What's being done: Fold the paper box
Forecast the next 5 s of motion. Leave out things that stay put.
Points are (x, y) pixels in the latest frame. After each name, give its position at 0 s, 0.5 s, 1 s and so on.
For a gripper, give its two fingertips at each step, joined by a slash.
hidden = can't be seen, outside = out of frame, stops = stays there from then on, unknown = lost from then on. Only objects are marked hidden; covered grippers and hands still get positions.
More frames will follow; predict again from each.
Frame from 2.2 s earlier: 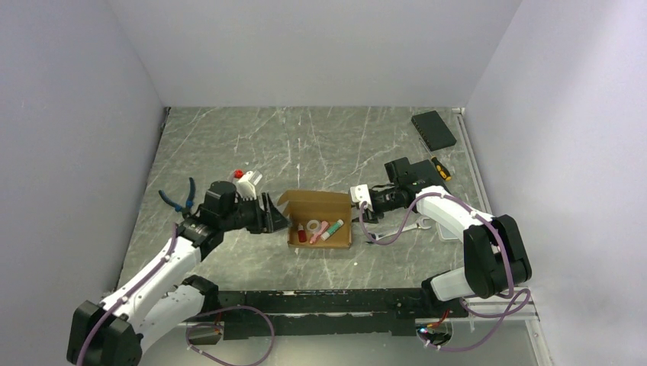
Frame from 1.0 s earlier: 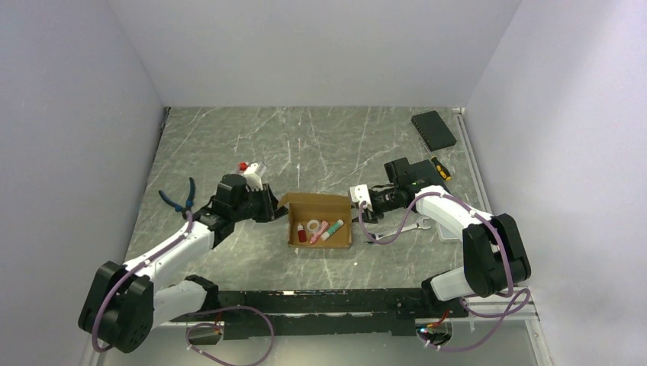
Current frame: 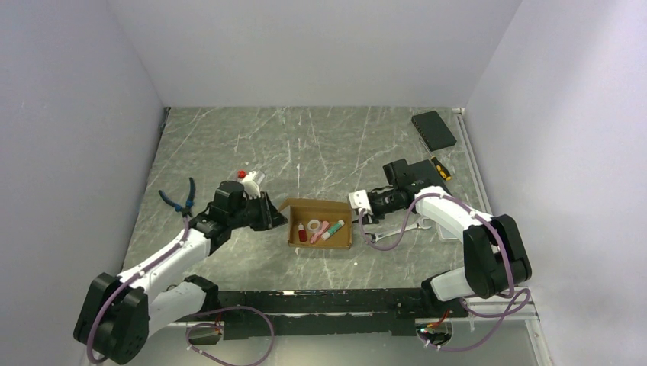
robot's left gripper: (284, 220)/(287, 220) (264, 215)/(274, 213) (285, 198)/(295, 198) (295, 210)/(302, 210) (293, 221)/(300, 221) (293, 224)/(301, 224) (293, 225)/(301, 225) (279, 216)/(294, 217) (275, 228)/(291, 225) (277, 228)/(293, 225) (278, 234)/(295, 229)
robot's right gripper: (352, 222)/(349, 211) (353, 224)/(350, 213) (354, 225)/(350, 213) (356, 226)/(351, 212) (370, 229)/(364, 209) (346, 218)/(346, 218) (341, 229)/(341, 229) (347, 218)/(351, 204) (351, 224)/(358, 219) (348, 227)/(352, 225) (348, 224)/(351, 224)

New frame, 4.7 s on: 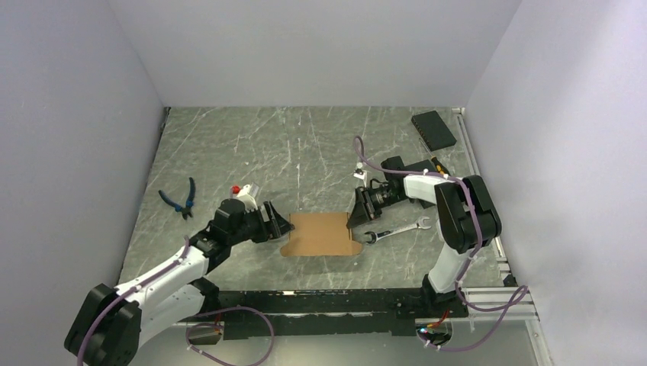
brown cardboard box: (321, 235) (323, 236) (325, 235) (326, 235) (325, 234) (322, 229) (320, 224) (319, 219) (320, 216) stops
robot's left gripper: (277, 230)/(293, 226) (281, 233)/(298, 228) (285, 236)/(299, 227) (292, 238)/(303, 227) (297, 239)/(306, 228) (297, 233)/(302, 225) (295, 231)/(299, 220) (300, 231)/(302, 217) (303, 228)/(305, 214) (304, 226)/(305, 212) (304, 228)/(305, 208)
robot's right gripper: (347, 225)/(350, 224) (349, 223)/(351, 223) (351, 223)/(353, 223) (351, 222)/(353, 223) (351, 222)/(353, 223) (354, 215)/(360, 214) (356, 233)/(352, 199) (346, 240)/(339, 209) (337, 237)/(330, 210) (334, 226)/(330, 207) (334, 224)/(331, 208)

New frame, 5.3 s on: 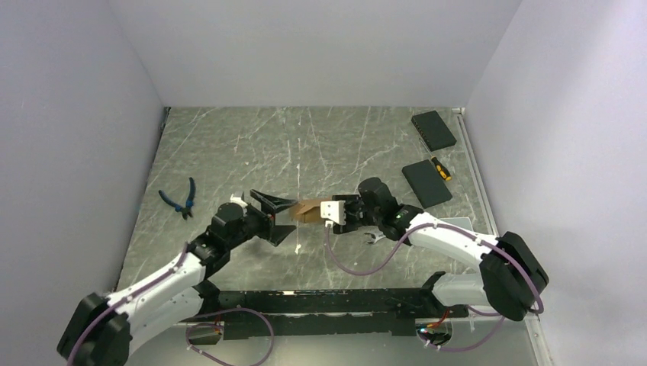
brown cardboard box: (317, 211) (322, 194) (323, 191) (323, 202) (325, 207) stops
robot's left gripper: (294, 225)/(296, 201) (268, 224)/(278, 208) (266, 231)/(281, 217) (272, 233)/(292, 221) (286, 211)/(308, 201) (290, 214)/(313, 207) (293, 212)/(316, 206) stops
robot's right gripper: (333, 220)/(333, 204) (331, 208)/(333, 194) (327, 200)/(330, 195) (323, 205)/(326, 208) (324, 208)/(328, 212) (325, 207)/(331, 212) (338, 195)/(349, 196) (339, 198)/(339, 198) (331, 209)/(331, 209) (351, 193)/(358, 180) (362, 244)/(353, 220)

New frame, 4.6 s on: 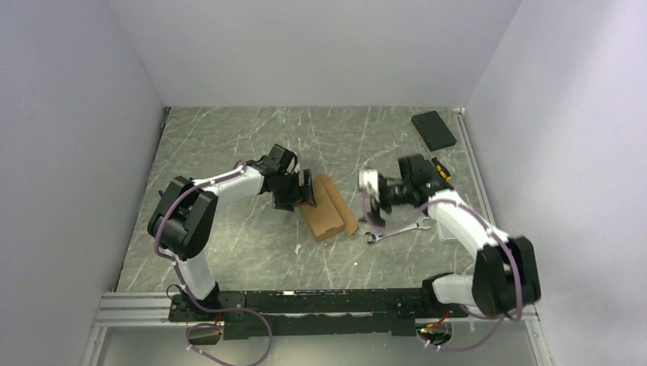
robot's right gripper: (359, 219)/(359, 191) (358, 243)/(349, 223) (353, 230)/(352, 226) (349, 223)/(349, 223) (348, 223)/(348, 223) (345, 228)/(345, 228) (342, 228)/(342, 228) (337, 232)/(337, 230) (342, 210)/(342, 210) (352, 204)/(352, 204) (342, 211)/(342, 211)

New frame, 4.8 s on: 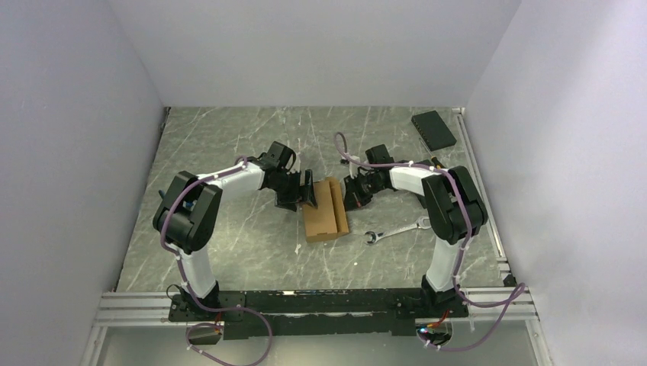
brown cardboard box: (325, 209) (325, 209) (325, 209) (325, 209) (326, 212) (328, 217) (329, 219) (327, 219) (321, 219) (312, 214) (307, 208)
robot's left gripper: (297, 210)/(316, 207) (295, 208)/(316, 206) (286, 210)/(295, 209) (306, 253)/(306, 253) (308, 244)/(308, 244) (296, 220)/(296, 220) (282, 235)/(283, 235) (285, 250)/(288, 248) (284, 254)/(287, 252) (270, 246)/(274, 244) (266, 239)/(267, 238)
robot's right gripper: (342, 210)/(342, 210) (358, 197)/(359, 196) (351, 186)/(353, 183) (325, 172)/(327, 169) (324, 181)/(325, 178) (337, 194)/(339, 191) (340, 199)/(343, 173) (342, 226)/(325, 203) (331, 227)/(320, 210) (316, 218)/(314, 207) (316, 204)/(318, 194)

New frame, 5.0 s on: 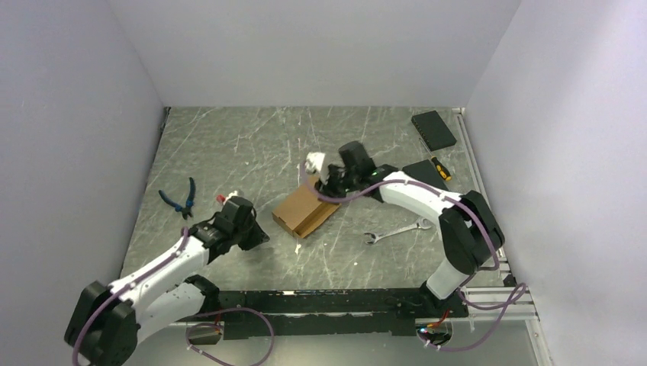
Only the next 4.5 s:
brown cardboard box: (307, 207) (307, 207) (301, 214) (298, 219) (297, 220) (300, 220) (301, 216) stops
robot's left gripper: (267, 238)/(267, 237) (268, 224)/(268, 224) (266, 207)/(266, 207) (261, 193)/(261, 193) (253, 226)/(263, 221) (266, 230)/(275, 223) (271, 209)/(279, 204) (263, 188)/(276, 184) (282, 212)/(301, 217) (310, 237)/(323, 251)
robot's right gripper: (318, 200)/(320, 192) (334, 184)/(335, 183) (325, 198)/(325, 197) (330, 205)/(333, 199) (305, 193)/(317, 180) (303, 197)/(314, 191) (322, 201)/(329, 198) (335, 196)/(345, 191) (344, 212)/(346, 184) (351, 212)/(354, 186)

